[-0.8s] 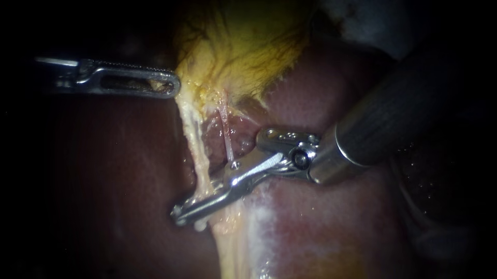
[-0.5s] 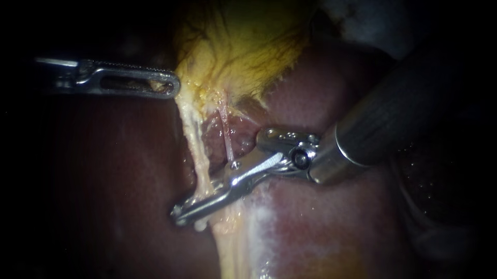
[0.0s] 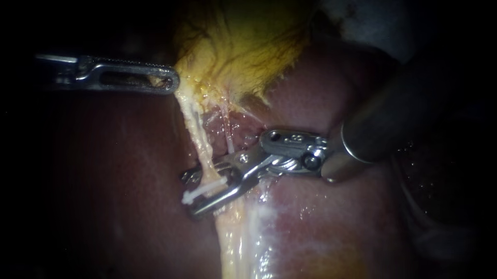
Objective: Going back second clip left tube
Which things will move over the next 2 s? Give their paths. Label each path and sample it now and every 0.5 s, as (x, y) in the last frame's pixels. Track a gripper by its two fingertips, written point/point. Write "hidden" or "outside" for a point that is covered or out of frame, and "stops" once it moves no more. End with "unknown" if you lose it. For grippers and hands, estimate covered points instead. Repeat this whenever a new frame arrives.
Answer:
white surgical clip: (204, 191) (204, 190) (204, 189) (205, 191) (214, 197)
yellow gallbladder with tubes: (235, 61) (233, 60) (233, 60) (235, 61) (245, 62)
left gripper: (178, 77)/(176, 83) (175, 77)/(174, 83) (175, 77)/(174, 83) (179, 80)/(177, 86) (195, 92)/(193, 98)
right gripper: (183, 177)/(192, 215) (214, 151)/(221, 198) (255, 143)/(261, 192) (290, 137)/(295, 188) (297, 137)/(302, 188)

